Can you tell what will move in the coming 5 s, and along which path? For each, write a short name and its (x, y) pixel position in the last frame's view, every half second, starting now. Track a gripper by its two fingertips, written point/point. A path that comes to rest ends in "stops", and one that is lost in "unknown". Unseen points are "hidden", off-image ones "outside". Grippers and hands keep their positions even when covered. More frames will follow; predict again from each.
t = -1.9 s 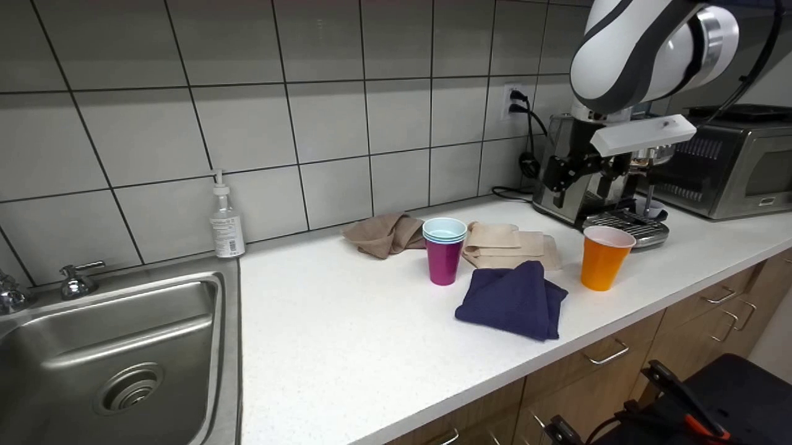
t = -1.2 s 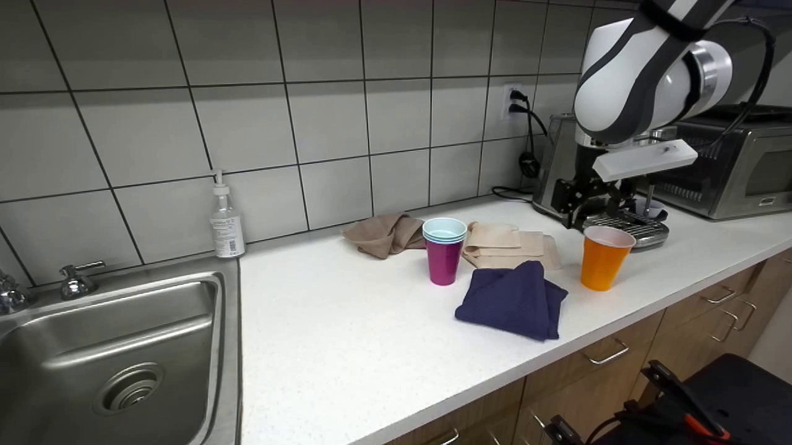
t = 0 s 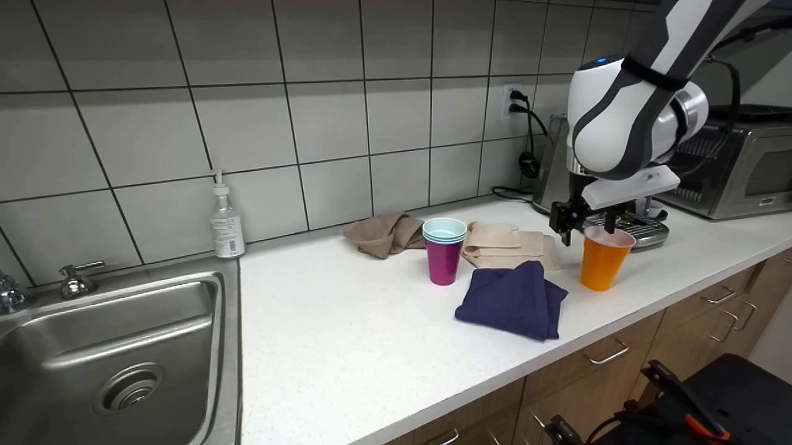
orange plastic cup: (605, 257) (605, 257) (605, 257) (604, 257) (602, 256) (600, 251) (596, 237) (581, 224) (558, 214) (536, 205) (515, 195)
gripper: (607, 231)/(568, 244) (606, 232)/(568, 245) (602, 241)/(564, 253) (593, 244)/(566, 253) (581, 248)/(576, 250) (583, 246)/(581, 247) (582, 230)/(580, 231) (567, 217)/(565, 218) (546, 205)/(545, 206) (524, 195)/(523, 195) (503, 188)/(502, 189)

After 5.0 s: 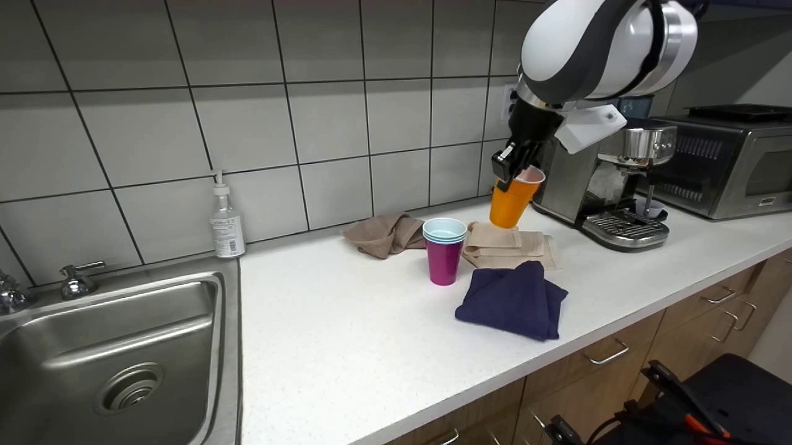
orange plastic cup: (515, 195) (492, 188) (471, 185) (458, 190) (453, 198) (452, 205) (451, 212) (451, 218) (449, 223) (446, 229) (444, 234)
gripper: (503, 188)/(502, 189) (481, 179)/(480, 180) (460, 175)/(459, 175) (448, 181)/(447, 181) (443, 194)/(442, 194) (442, 201)/(441, 202) (441, 208)/(440, 209) (441, 214)/(440, 215) (439, 220)/(438, 221) stops

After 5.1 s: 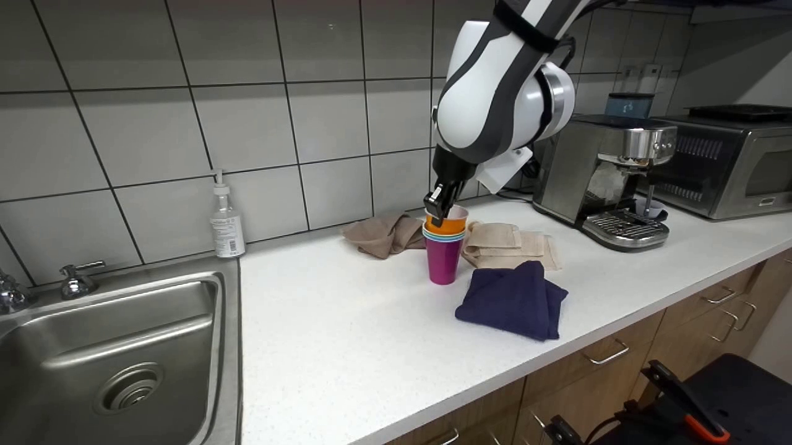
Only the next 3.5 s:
gripper: (440, 221)/(436, 224) (446, 212)/(432, 229) (459, 211)/(438, 231) (485, 217)/(462, 234) (513, 215)/(489, 231) (531, 214)/(505, 229) stops

